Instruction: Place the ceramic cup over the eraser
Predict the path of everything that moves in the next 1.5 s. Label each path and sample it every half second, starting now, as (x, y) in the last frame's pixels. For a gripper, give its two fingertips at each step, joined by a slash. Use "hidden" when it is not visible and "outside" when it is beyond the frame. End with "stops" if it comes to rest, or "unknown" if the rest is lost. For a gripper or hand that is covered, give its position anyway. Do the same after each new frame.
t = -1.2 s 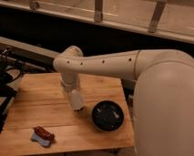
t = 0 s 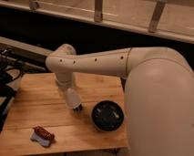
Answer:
robot's right gripper: (66, 95)/(68, 94) (68, 94)/(69, 93) (67, 98)/(74, 91) (64, 101)/(80, 88)

